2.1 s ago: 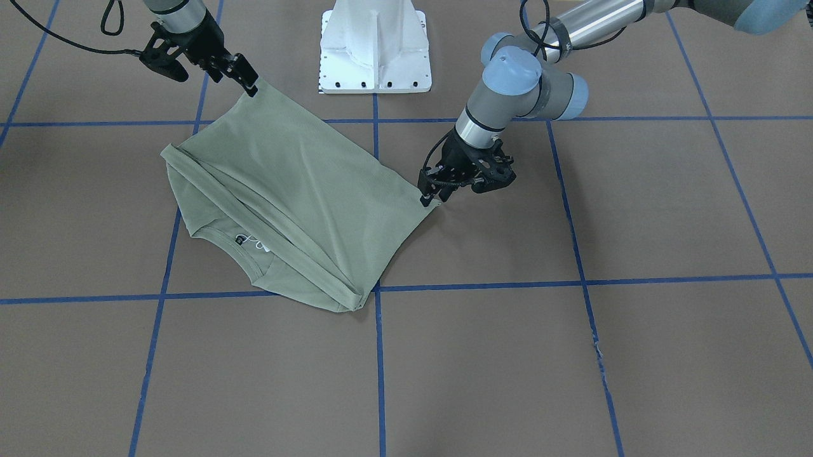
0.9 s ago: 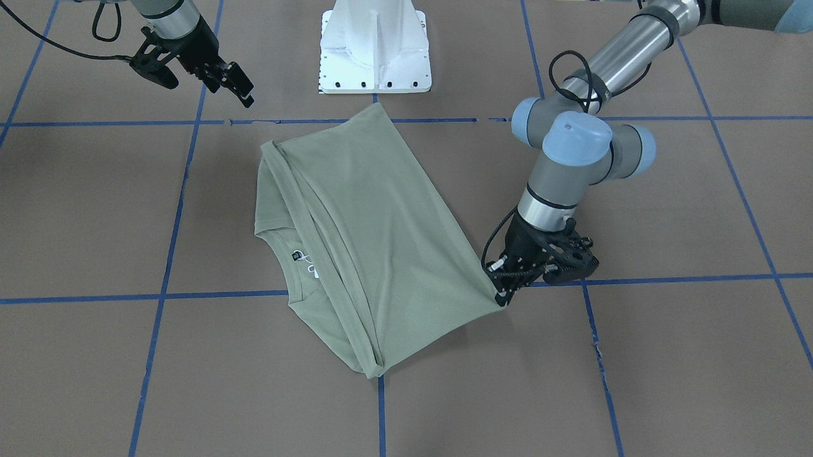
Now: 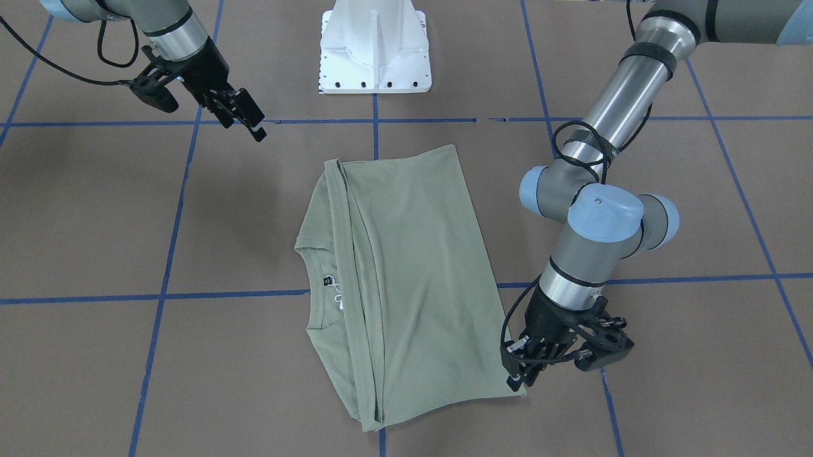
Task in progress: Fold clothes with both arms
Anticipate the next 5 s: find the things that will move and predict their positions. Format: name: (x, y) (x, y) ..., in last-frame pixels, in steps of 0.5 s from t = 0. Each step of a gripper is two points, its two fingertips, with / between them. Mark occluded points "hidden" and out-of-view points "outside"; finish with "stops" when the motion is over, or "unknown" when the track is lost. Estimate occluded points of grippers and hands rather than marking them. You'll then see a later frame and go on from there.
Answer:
robot's left gripper: (521, 385)/(517, 386) (533, 309)/(510, 311) (546, 278)/(524, 278) (552, 274)/(530, 274) (553, 273)/(531, 273) (553, 273)/(530, 273) (549, 268)/(526, 267) (544, 263)/(521, 261) (546, 257)/(523, 256) stops
robot's right gripper: (262, 139)/(232, 127) (309, 163)/(271, 155) (350, 174)/(306, 175) (356, 174)/(314, 183) (349, 173)/(310, 183) (339, 178)/(299, 188) (274, 170)/(232, 181) (278, 160)/(234, 170) (335, 193)/(293, 203) (349, 223)/(307, 233) (332, 246)/(288, 257)

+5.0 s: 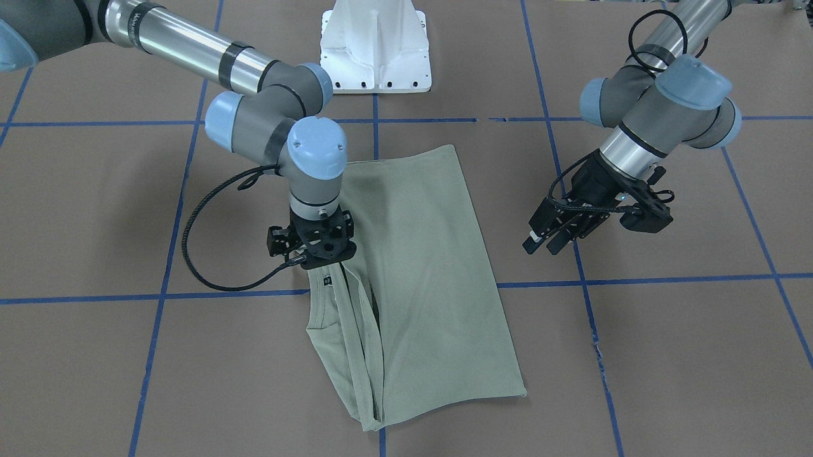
robot's left gripper: (549, 252)/(527, 251) (548, 251)/(526, 249) (548, 250)/(525, 248) (550, 246)/(528, 243) (550, 244)/(528, 242) (550, 244)/(528, 242) (550, 244)/(528, 242) (559, 227)/(538, 223) (562, 219)/(541, 215) stops
robot's right gripper: (332, 246)/(288, 257) (291, 239)/(243, 251) (325, 231)/(277, 237) (367, 262)/(321, 268) (370, 283)/(339, 287) (369, 286)/(342, 289) (359, 288)/(358, 288) (337, 285)/(337, 285) (326, 283)/(314, 285) (337, 259)/(293, 262) (338, 207)/(299, 198)

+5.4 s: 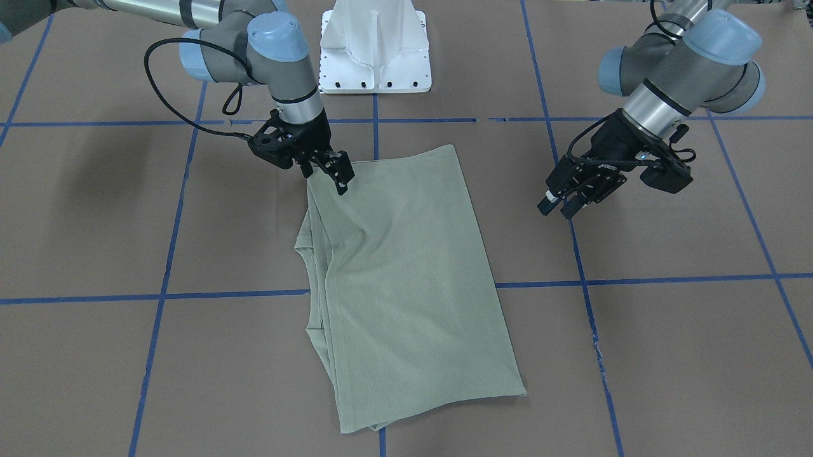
green T-shirt: (406, 289) (406, 289) (406, 289) (406, 289) (406, 289) (406, 289) (406, 289) (401, 280) (393, 267) (387, 255) (386, 254)
robot's left gripper: (563, 216)/(541, 212) (563, 217)/(542, 213) (564, 217)/(542, 213) (564, 216)/(542, 213) (564, 217)/(543, 213) (565, 217)/(543, 213) (567, 214)/(546, 210) (564, 208)/(543, 204) (519, 184)/(501, 183) (483, 144)/(466, 147) (460, 127)/(442, 132)
robot's right gripper: (342, 193)/(310, 177) (342, 188)/(312, 171) (341, 190)/(312, 173) (339, 191)/(315, 177) (336, 191)/(321, 182) (331, 195)/(321, 189) (328, 195)/(326, 193) (327, 182)/(325, 181) (323, 154)/(321, 153) (319, 144)/(317, 142) (318, 143)/(316, 141)

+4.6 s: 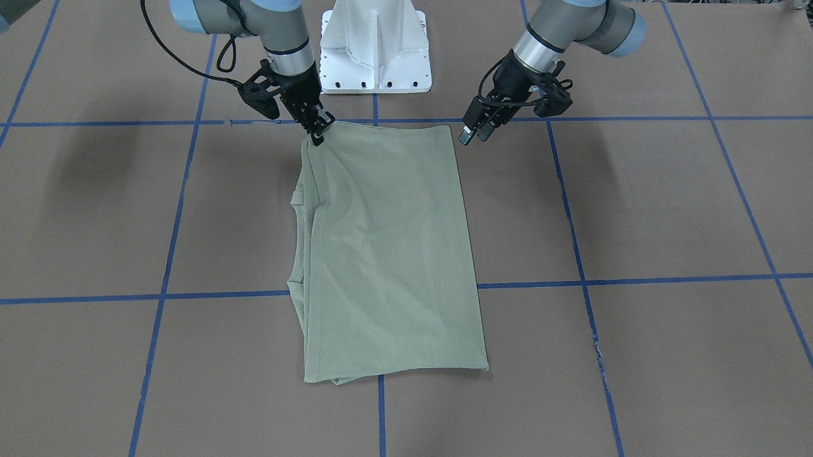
green T-shirt: (386, 254) (386, 254) (386, 253) (386, 253) (382, 238) (378, 221) (377, 225) (378, 246) (379, 262) (379, 269) (378, 272)
robot's left gripper: (479, 141)/(462, 144) (458, 125)/(441, 130) (451, 123)/(433, 129) (445, 127)/(431, 131) (438, 129)/(437, 129) (430, 95)/(430, 95) (421, 72)/(421, 72) (436, 157)/(435, 157) (462, 233)/(461, 233) (472, 287)/(471, 287) (539, 334)/(516, 339)
robot's right gripper: (319, 143)/(317, 142) (318, 143)/(316, 141) (318, 143)/(315, 141) (318, 143)/(315, 141) (318, 142)/(316, 141) (314, 126)/(312, 125) (305, 117)/(302, 115) (309, 188)/(306, 186) (323, 263)/(320, 261) (317, 298)/(314, 295) (282, 352)/(253, 341)

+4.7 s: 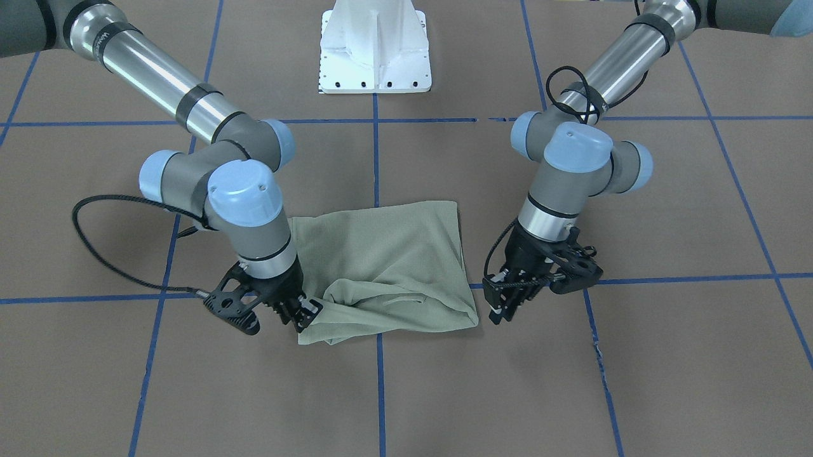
robot's left gripper: (498, 317)/(494, 318) (548, 333)/(525, 337) (604, 296)/(580, 293) (734, 264)/(707, 255) outside outside outside outside outside outside outside
robot's right gripper: (301, 325)/(293, 320) (265, 363)/(221, 349) (136, 359)/(86, 350) outside outside outside outside outside outside outside outside

